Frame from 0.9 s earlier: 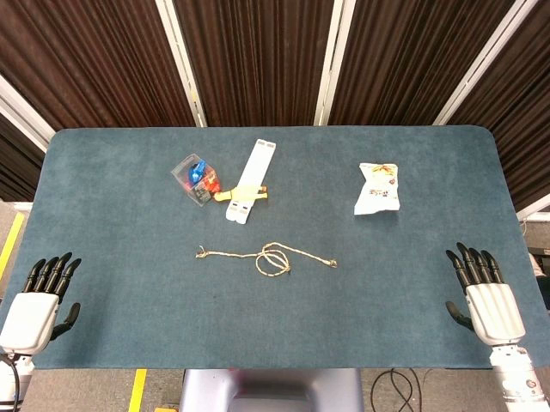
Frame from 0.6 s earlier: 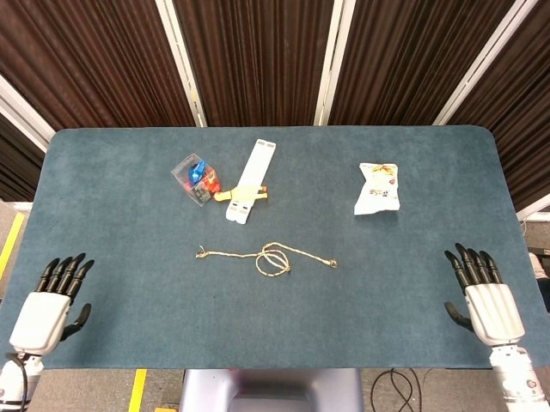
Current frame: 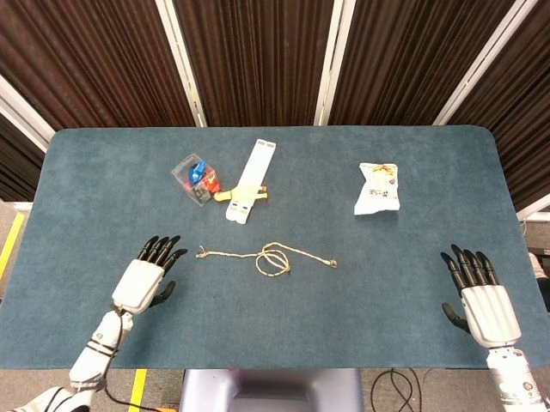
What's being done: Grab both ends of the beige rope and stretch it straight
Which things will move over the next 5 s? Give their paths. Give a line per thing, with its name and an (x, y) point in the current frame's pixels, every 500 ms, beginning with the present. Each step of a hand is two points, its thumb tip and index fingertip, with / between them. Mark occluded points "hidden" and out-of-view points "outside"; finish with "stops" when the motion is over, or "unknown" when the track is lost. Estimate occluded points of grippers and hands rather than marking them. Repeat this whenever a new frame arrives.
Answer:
beige rope: (267, 258) (267, 258) (267, 258) (267, 258) (267, 258) (265, 259) (261, 261) (257, 263) stops
left robot hand: (173, 282)/(187, 251) (200, 270)/(211, 248) (203, 257)/(208, 245) (205, 256)/(208, 248) (204, 256)/(206, 249) (199, 256)/(201, 249) (187, 266)/(189, 258) (178, 260)/(180, 253) stops
right robot hand: (443, 304)/(442, 253) (445, 302)/(442, 251) (447, 300)/(443, 250) (448, 300)/(445, 250) (447, 300)/(444, 250) (430, 299)/(426, 253) (366, 290)/(359, 269) (327, 269)/(321, 255) (325, 261)/(321, 249) (328, 262)/(324, 250) (328, 262)/(324, 251)

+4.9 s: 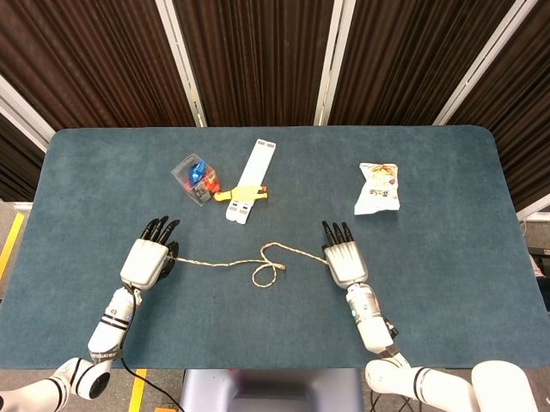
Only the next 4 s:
beige rope: (256, 263) (256, 263) (255, 263) (256, 263) (263, 254) (272, 255) (280, 260) (278, 263) (272, 265)
left robot hand: (174, 258)/(177, 251) (173, 257)/(175, 251) (170, 256)/(173, 249) (153, 253)/(156, 246) (129, 254)/(131, 247) (115, 259)/(117, 251) (118, 263)/(120, 255) (123, 265)/(129, 246) (125, 267)/(135, 232)
right robot hand: (328, 262)/(324, 251) (329, 261)/(326, 251) (332, 259)/(329, 248) (356, 246)/(354, 237) (399, 239)/(397, 229) (430, 243)/(428, 233) (442, 250)/(439, 241) (445, 254)/(441, 236) (447, 256)/(441, 225)

